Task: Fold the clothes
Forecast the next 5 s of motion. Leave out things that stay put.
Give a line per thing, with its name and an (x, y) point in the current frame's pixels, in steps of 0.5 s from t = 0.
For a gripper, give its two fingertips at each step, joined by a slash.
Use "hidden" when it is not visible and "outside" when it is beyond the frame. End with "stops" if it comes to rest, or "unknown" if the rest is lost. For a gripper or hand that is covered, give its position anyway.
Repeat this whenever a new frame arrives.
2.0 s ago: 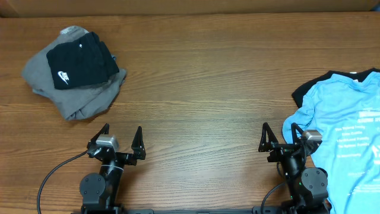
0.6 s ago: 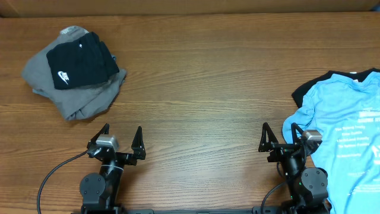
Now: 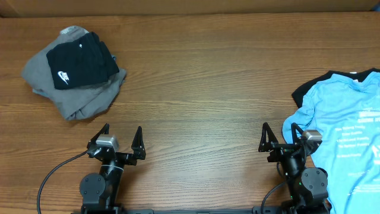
light blue printed T-shirt: (349, 137) (349, 137) (349, 137) (349, 137) (349, 137) (349, 137) (349, 137) (349, 137) (349, 137) (349, 137) (350, 126)
robot's left gripper: (108, 125)/(139, 127) (108, 125)/(139, 127) (108, 125)/(139, 127) (108, 125)/(139, 127) (117, 119)/(147, 129) (106, 97)/(139, 102) (110, 82)/(142, 81) (113, 94)/(144, 93) stops
robot's right gripper: (265, 124)/(292, 125) (265, 124)/(292, 125) (265, 124)/(292, 125) (265, 124)/(292, 125) (259, 126)/(283, 122) (261, 113)/(290, 112) (247, 92)/(277, 98) (275, 101)/(298, 115) (278, 117)/(297, 128) (288, 126)/(288, 126) (322, 72)/(322, 72)

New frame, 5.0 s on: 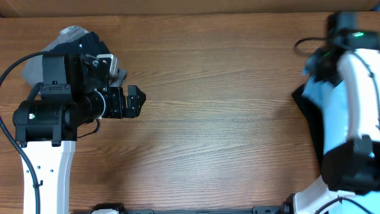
light blue printed T-shirt: (350, 126) (335, 121) (274, 125) (244, 128) (242, 128) (242, 128) (242, 128) (220, 120) (201, 115) stops
robot's left gripper: (112, 96)/(144, 96) (112, 94)/(143, 94) (104, 80)/(139, 81) (105, 72)/(142, 77) (155, 76)/(180, 85) (168, 73)/(191, 80) (181, 86)/(181, 87) (121, 77)/(121, 77) (88, 71)/(113, 66) (96, 81)/(120, 77) (96, 82)/(121, 79)
robot's right gripper: (322, 72)/(322, 72) outside (217, 38)/(231, 35) (197, 55)/(234, 42) (209, 60)/(248, 48) (211, 66)/(250, 54) (215, 66)/(255, 56) (241, 48)/(277, 55) (276, 63)/(300, 76) (296, 88)/(301, 92) (302, 109)/(302, 109)

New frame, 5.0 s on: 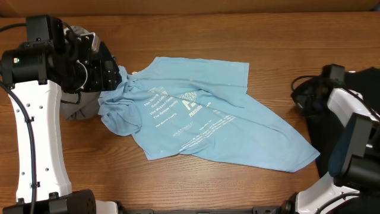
light blue printed T-shirt: (201, 115) (201, 115) (201, 115) (201, 115) (201, 115) (201, 115) (209, 96) (220, 86) (224, 81) (224, 81) (216, 83)
loose black garment: (344, 126) (355, 134) (359, 137) stops
robot's left gripper: (96, 82)/(121, 79) (99, 82)/(123, 78) (106, 76)/(134, 73) (116, 76)/(144, 76) (115, 74)/(144, 75) (115, 73)/(143, 74) (114, 71)/(143, 72) (121, 68)/(150, 71) (133, 76)/(159, 81) (161, 90)/(179, 94) (157, 98)/(175, 102)
robot's right gripper: (302, 109)/(302, 109) (358, 130)/(358, 131) (335, 73)/(339, 83) (274, 91)/(289, 101) (267, 114)/(281, 121) (271, 115)/(271, 115) (300, 46)/(300, 46) (296, 47)/(313, 61) (261, 82)/(280, 93) (260, 94)/(272, 106) (259, 83)/(259, 83)

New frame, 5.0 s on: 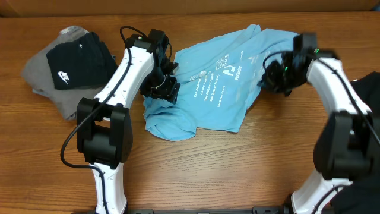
light blue printed T-shirt: (216, 83) (214, 88) (213, 90) (213, 90) (216, 90) (223, 88) (225, 87) (225, 86) stops
robot's right gripper: (259, 83)/(259, 83) (249, 47)/(263, 55) (277, 74)/(295, 86) (263, 106)/(279, 122) (263, 119)/(264, 119) (299, 55)/(310, 63) (286, 80)/(309, 96) (255, 123)/(267, 132) (254, 120)/(262, 127) (249, 118)/(249, 118) (244, 97)/(253, 106)

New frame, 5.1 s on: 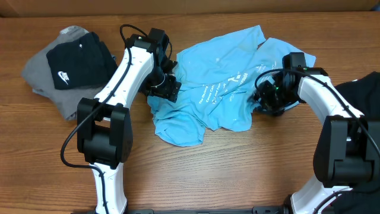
light blue printed T-shirt: (224, 84) (226, 85) (233, 90) (241, 96) (241, 98) (236, 99) (218, 105) (200, 111) (202, 113) (208, 114) (208, 114)
robot's left gripper: (154, 95)/(175, 100) (154, 95)/(175, 100) (153, 97)/(175, 103) (152, 99)/(174, 104) (151, 118)/(166, 120) (131, 119)/(132, 119) (86, 120)/(97, 116) (90, 118)/(103, 114) (100, 111)/(113, 107) (127, 83)/(148, 83) (156, 61)/(171, 62)
robot's right gripper: (249, 102)/(259, 111) (257, 109)/(258, 110) (307, 118)/(307, 118) (322, 105)/(346, 127) (308, 95)/(332, 116) (307, 92)/(331, 113) (291, 108)/(309, 126) (261, 121)/(272, 131) (297, 124)/(297, 124) (307, 98)/(326, 117) (288, 93)/(305, 110)

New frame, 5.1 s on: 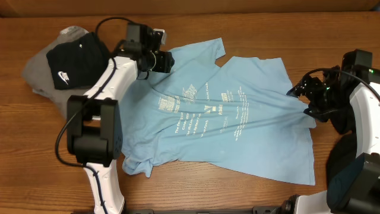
robot's left gripper: (160, 59)/(174, 61) (162, 66)/(165, 67) (128, 67)/(129, 67) (119, 38)/(127, 37) (96, 28)/(114, 27) (94, 48)/(114, 47) (93, 47)/(115, 47) (100, 60)/(123, 60) (103, 66)/(125, 66) stops
robot's right gripper: (287, 94)/(304, 111) (287, 95)/(303, 111) (287, 91)/(304, 107) (292, 98)/(308, 111) (287, 125)/(304, 143) (285, 161)/(286, 163) (299, 103)/(310, 118) (288, 67)/(297, 77) (262, 79)/(270, 85) (282, 78)/(282, 78) (254, 82)/(270, 88)

